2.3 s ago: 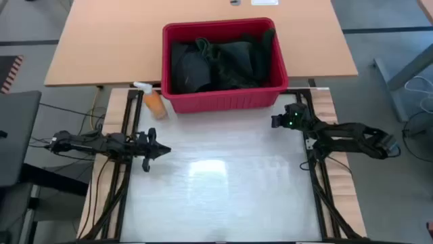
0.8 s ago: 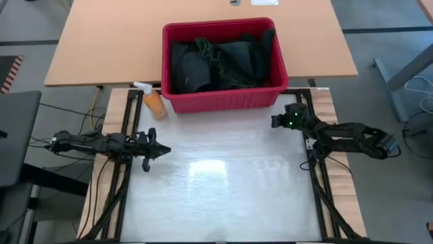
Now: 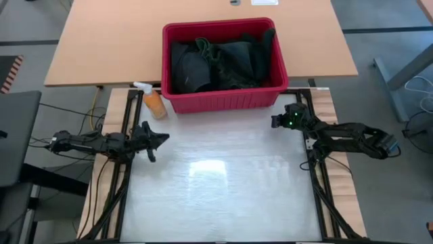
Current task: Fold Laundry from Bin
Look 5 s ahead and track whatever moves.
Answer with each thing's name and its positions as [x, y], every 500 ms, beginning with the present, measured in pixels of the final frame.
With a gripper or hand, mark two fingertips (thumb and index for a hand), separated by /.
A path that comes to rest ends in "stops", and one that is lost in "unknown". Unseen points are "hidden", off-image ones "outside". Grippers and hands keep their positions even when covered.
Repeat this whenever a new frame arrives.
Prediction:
dark blue jeans: [244, 63] [244, 63] [244, 63] [244, 63] [244, 63] [244, 63] [244, 63] [245, 55] [247, 42] [284, 58] [258, 123]
dark green garment: [213, 61] [213, 61] [213, 61] [213, 61] [213, 61] [213, 61] [213, 61] [213, 60] [214, 60] [223, 68] [222, 66]
left gripper: [169, 135]/[169, 137] [166, 127]/[166, 129] [165, 121]/[166, 124] [176, 114]/[176, 116] [183, 105]/[185, 109] [184, 104]/[188, 109] [184, 103]/[189, 110] [185, 105]/[191, 113] [188, 109]/[193, 117] [190, 113]/[194, 123] [192, 119]/[194, 128]
right gripper: [272, 117]/[272, 119] [271, 115]/[271, 117] [266, 110]/[266, 112] [248, 89]/[247, 93] [240, 72]/[236, 79] [234, 66]/[230, 74] [230, 64]/[227, 70] [244, 43]/[242, 47] [272, 8]/[271, 11] [332, 8]/[330, 12] [264, 87]/[264, 90]
human hand: outside outside outside outside outside [265, 226]/[270, 208] [260, 217]/[265, 198] outside outside outside outside

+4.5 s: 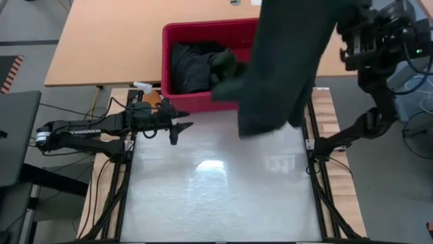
dark blue jeans: [284, 58] [258, 123] [257, 126] [256, 129] [254, 132] [254, 130] [248, 129] [245, 129] [244, 129] [242, 130] [239, 131]
left gripper: [190, 113]/[194, 123] [192, 119]/[194, 128] [215, 136]/[215, 145] [238, 154]/[235, 162] [260, 171]/[256, 179] [259, 165]/[256, 172] [249, 163]/[247, 166] [242, 161]/[240, 163] [232, 163]/[228, 167] [224, 167]/[217, 173] [222, 177]/[215, 186]
right gripper: [332, 8]/[330, 12] [264, 87]/[264, 90] [260, 92]/[260, 96] [255, 98]/[256, 101] [251, 104]/[252, 107] [268, 114]/[265, 122] [267, 167]/[267, 179] [248, 171]/[251, 184] [245, 172]/[248, 183] [242, 172]/[245, 181] [239, 170]/[241, 176]

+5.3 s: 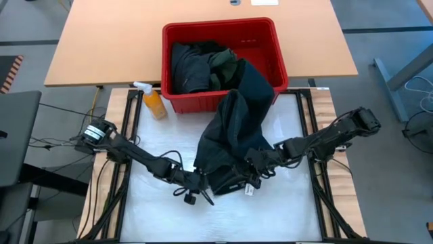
dark blue jeans: [237, 132] [237, 132] [237, 132] [237, 133] [229, 137] [210, 153] [195, 166] [196, 165] [196, 167] [212, 187] [218, 192]
left gripper: [221, 183]/[214, 193] [221, 184]/[216, 194] [225, 183]/[222, 189] [222, 180]/[221, 182] [205, 164]/[205, 167] [187, 177]/[186, 179] [172, 188]/[170, 190] [170, 191]/[168, 194] [169, 193]/[167, 196] [173, 199]/[171, 201] [185, 164]/[180, 169]
right gripper: [237, 169]/[239, 173] [237, 169]/[239, 173] [237, 169]/[240, 174] [246, 170]/[250, 177] [270, 172]/[272, 175] [269, 165]/[270, 168] [264, 151]/[265, 155] [244, 108]/[243, 114] [231, 111]/[232, 116] [246, 158]/[248, 160] [257, 150]/[259, 162]

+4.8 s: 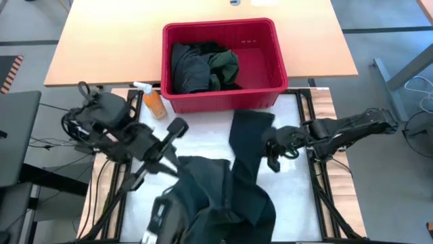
dark blue jeans: [221, 194] [213, 188] [212, 186] [200, 168] [188, 149] [182, 164] [181, 171] [186, 172] [198, 170] [214, 168] [219, 174]
left gripper: [186, 171]/[179, 176] [184, 155]/[181, 159] [168, 146]/[167, 149] [147, 144]/[146, 146] [126, 141]/[124, 144] [126, 146]/[124, 148] [129, 148]/[127, 151] [134, 149]/[132, 151] [145, 150]/[143, 153] [160, 153]/[158, 155] [166, 150]/[165, 152]
right gripper: [254, 148]/[258, 157] [260, 152]/[260, 169] [254, 183]/[260, 194] [252, 148]/[256, 156] [251, 114]/[252, 117] [241, 140]/[241, 142] [244, 153]/[245, 161] [242, 158]/[244, 167] [239, 158]/[241, 164] [250, 149]/[251, 155] [242, 149]/[245, 160]

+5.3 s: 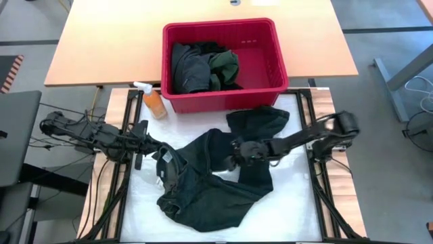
left gripper: [166, 145]/[166, 147] [167, 147]/[166, 149] [166, 143]/[165, 148] [165, 140]/[164, 146] [162, 149]/[164, 156] [175, 154]/[174, 163] [176, 152]/[174, 160] [176, 156]/[174, 161] [177, 161]/[175, 165] [180, 160]/[179, 165] [182, 159]/[181, 164]
right gripper: [221, 150]/[224, 163] [202, 165]/[206, 175] [212, 163]/[215, 169] [222, 160]/[224, 164] [224, 158]/[226, 161] stops

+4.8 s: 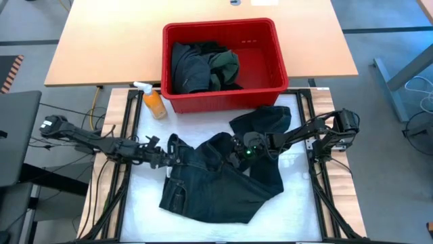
dark blue jeans: [223, 173] [223, 172] [223, 172] [225, 150] [225, 130] [218, 156] [221, 177] [215, 165] [210, 153] [208, 135] [206, 123]
left gripper: [182, 159]/[181, 165] [182, 159]/[181, 163] [180, 159]/[179, 161] [167, 136]/[167, 138] [154, 113]/[154, 116] [158, 145]/[157, 148] [170, 177]/[168, 179] [168, 150]/[166, 152] [167, 123]/[165, 126] [165, 110]/[163, 113] [165, 125]/[163, 127]
right gripper: [224, 157]/[226, 160] [223, 156]/[225, 159] [224, 155]/[226, 158] [229, 130]/[230, 132] [230, 105]/[230, 108] [226, 152]/[227, 155] [225, 185]/[226, 188] [224, 195]/[225, 198] [222, 204]/[223, 207] [212, 176]/[211, 179] [222, 129]/[220, 131]

